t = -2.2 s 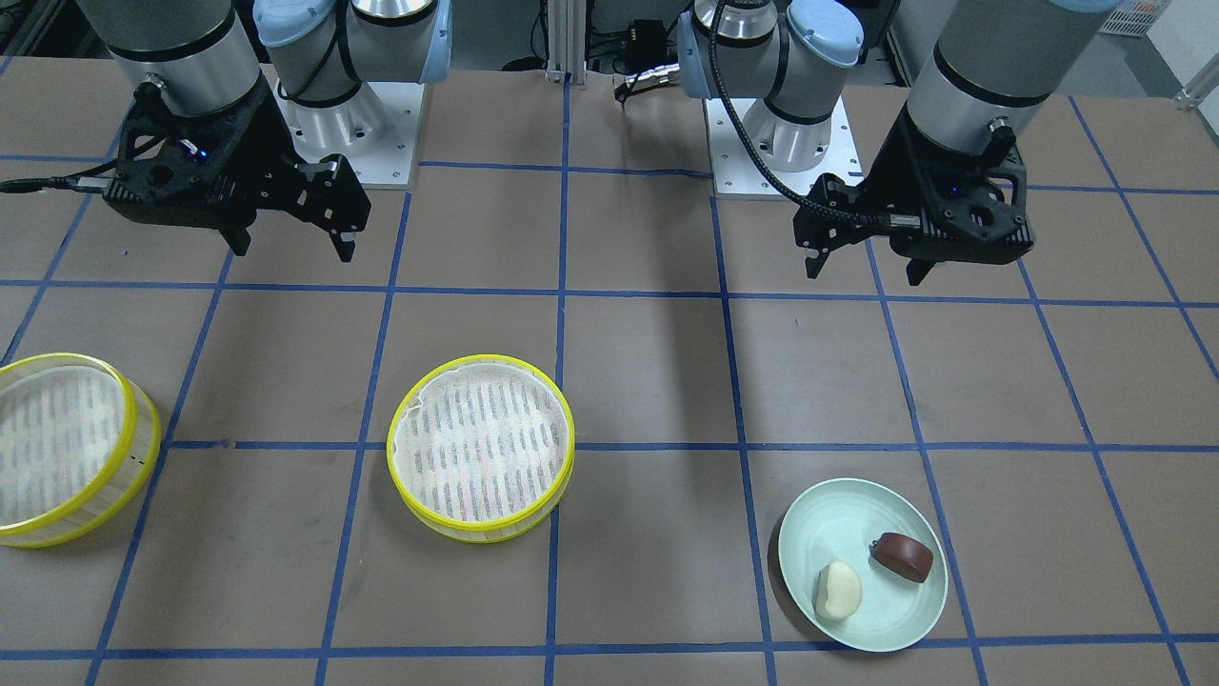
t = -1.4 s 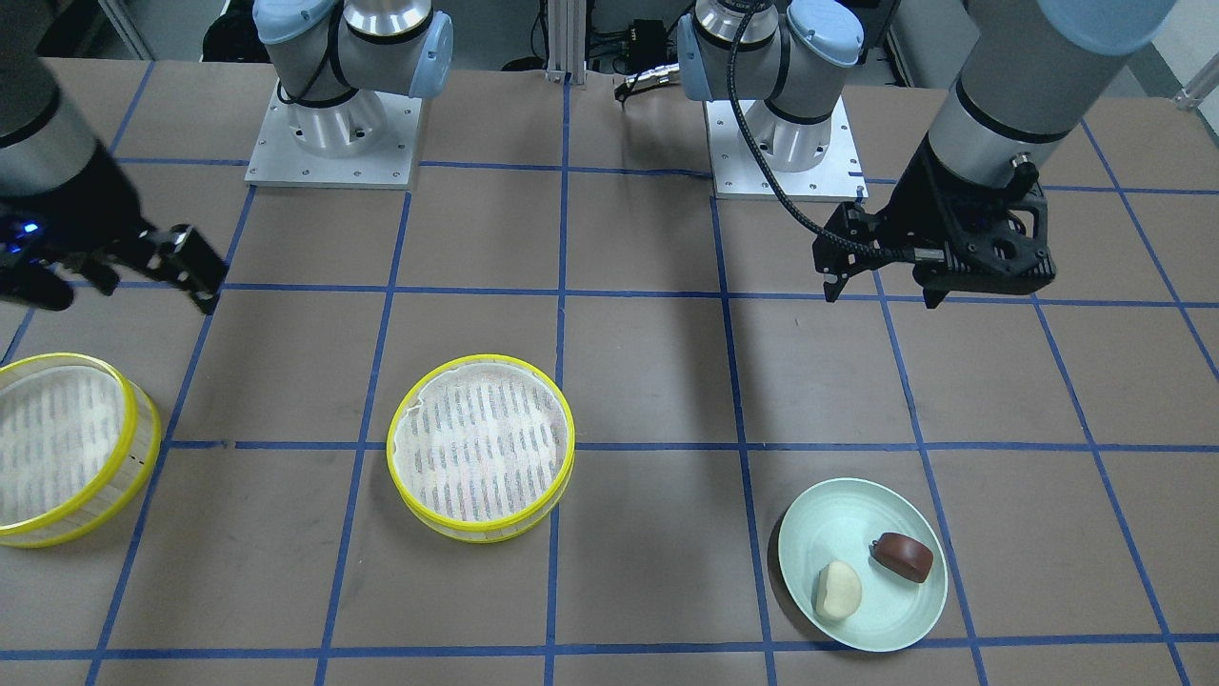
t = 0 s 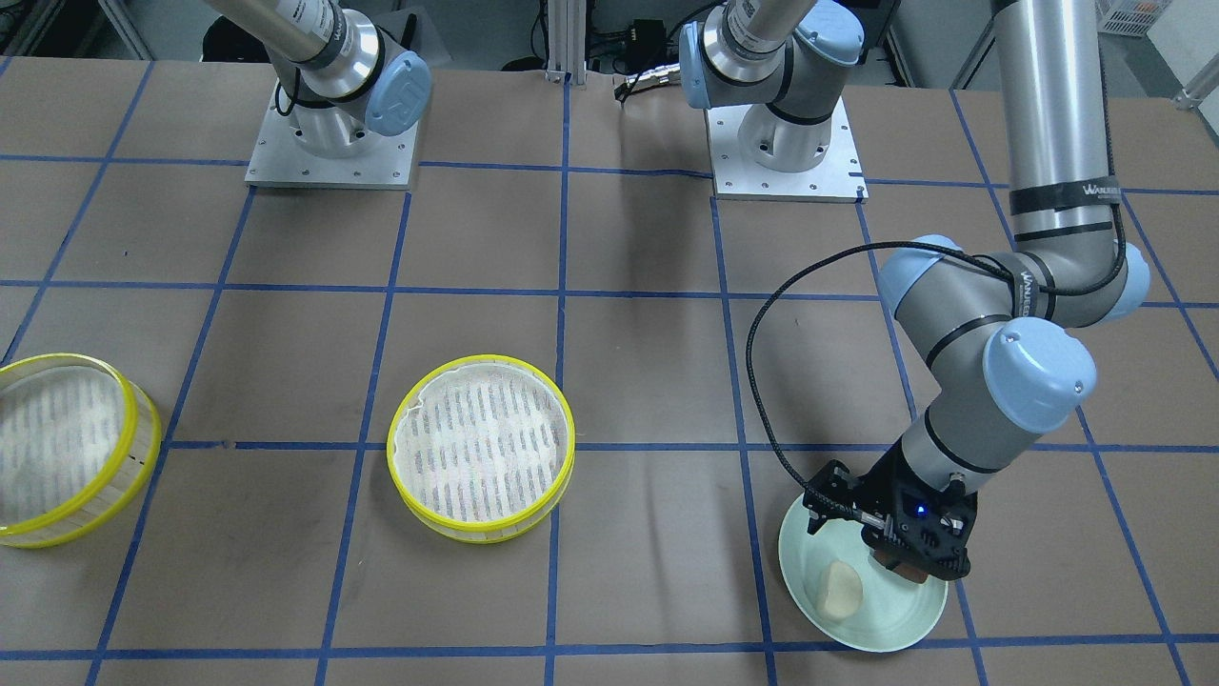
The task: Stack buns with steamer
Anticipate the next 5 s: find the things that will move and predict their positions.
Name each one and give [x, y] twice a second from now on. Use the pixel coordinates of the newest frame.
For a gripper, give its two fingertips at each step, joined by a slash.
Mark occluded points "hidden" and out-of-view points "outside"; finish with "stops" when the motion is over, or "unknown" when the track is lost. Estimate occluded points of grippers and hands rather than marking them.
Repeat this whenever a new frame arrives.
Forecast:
yellow-rimmed steamer tray: [57, 450] [59, 446] [60, 442] [47, 429] [35, 417] [50, 419] [66, 416] [84, 410] [165, 404] [270, 400] [375, 395]
white bun: [838, 591] [835, 590] [831, 588] [810, 578] [780, 564] [651, 521] [558, 484] [521, 456] [509, 449] stops
robot's left gripper: [883, 561]/[810, 528] [854, 579]/[790, 546] [840, 579]/[805, 562] [850, 578]/[838, 573] [761, 541]/[749, 538] [603, 489]/[593, 486] [528, 441]/[518, 438] [534, 430]/[501, 421] [578, 436]/[504, 418] [723, 474]/[643, 454] [852, 514]/[775, 482]
robot's right gripper: outside outside outside outside outside outside outside outside outside [123, 376]/[116, 374] [289, 364]/[282, 362]

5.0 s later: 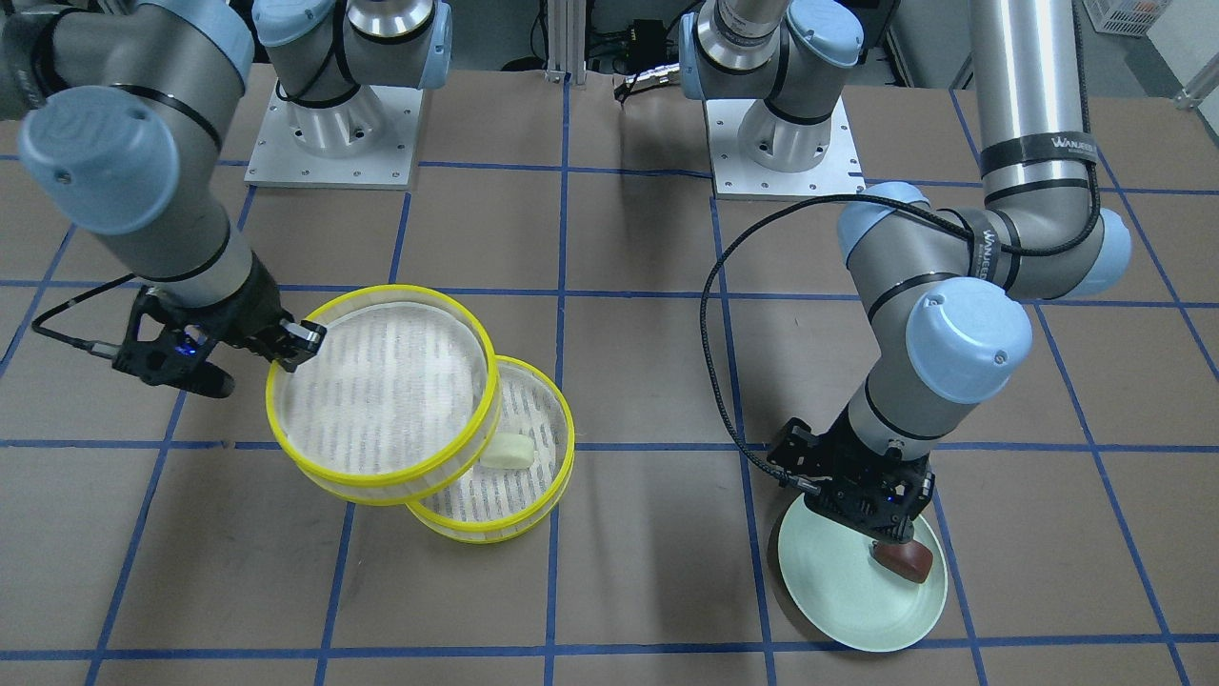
yellow-rimmed steamer tray: [383, 394] [413, 404] [443, 413] [474, 422] stops
brown bun: [903, 556] hidden hidden hidden hidden [888, 562] [801, 539] [715, 515] [633, 493] [575, 480] [518, 466]
robot's left gripper: [859, 516]/[783, 483] [917, 547]/[845, 507] [932, 574]/[863, 531] [923, 573]/[866, 533] [915, 568]/[895, 555] [912, 569]/[891, 559] [849, 554]/[835, 551] [754, 525]/[740, 524] [626, 482]/[614, 484] [547, 442]/[535, 444] [529, 407]/[486, 416]
robot's right gripper: [299, 363]/[292, 361] [373, 369]/[367, 367] [384, 394]/[377, 392] [395, 395]/[390, 393] [395, 396]/[389, 395] [396, 396]/[390, 394] [398, 397]/[389, 394] [404, 402]/[357, 388] [365, 325]/[283, 301] [346, 242]/[256, 220] [338, 223]/[245, 203]

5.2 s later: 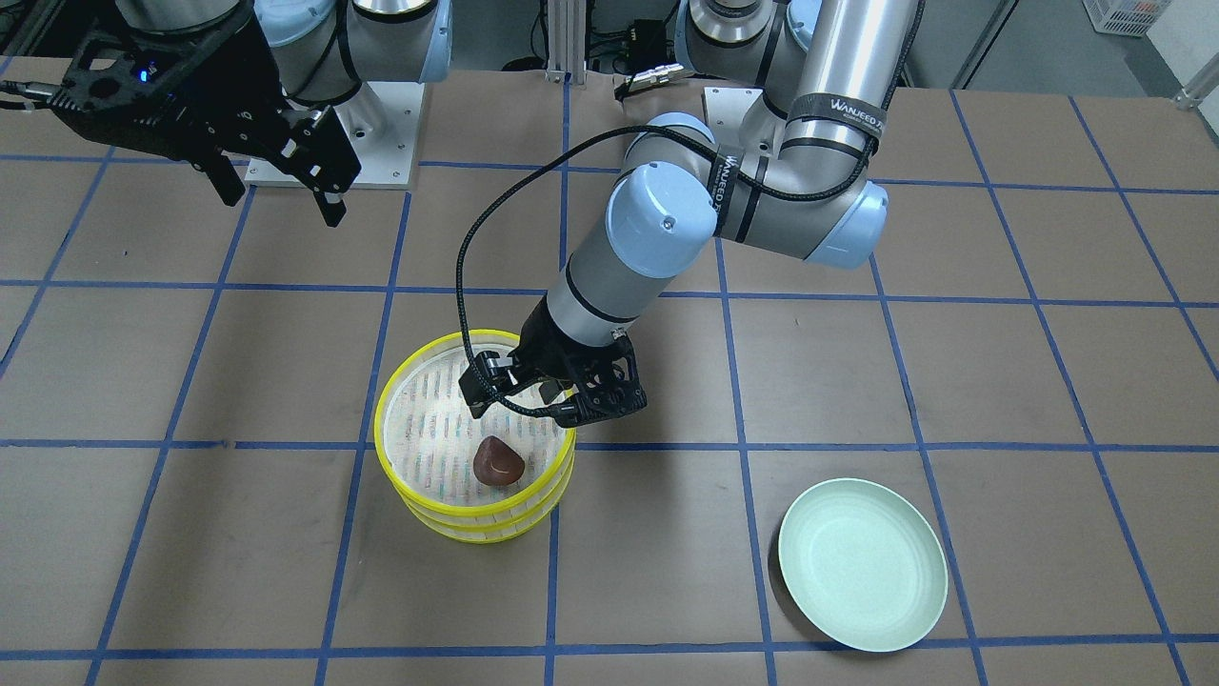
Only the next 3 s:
robot's left gripper: [537, 399]/[474, 412] [583, 406]/[509, 416] [757, 412]/[674, 410] [882, 368]/[795, 365] [915, 299]/[824, 297] [929, 282]/[837, 282] [932, 282]/[841, 282]
robot's right gripper: [336, 221]/[242, 203] [336, 200]/[235, 190] [311, 201]/[203, 191] [310, 201]/[203, 192] [313, 196]/[203, 195] [328, 196]/[220, 198] [329, 196]/[221, 198]

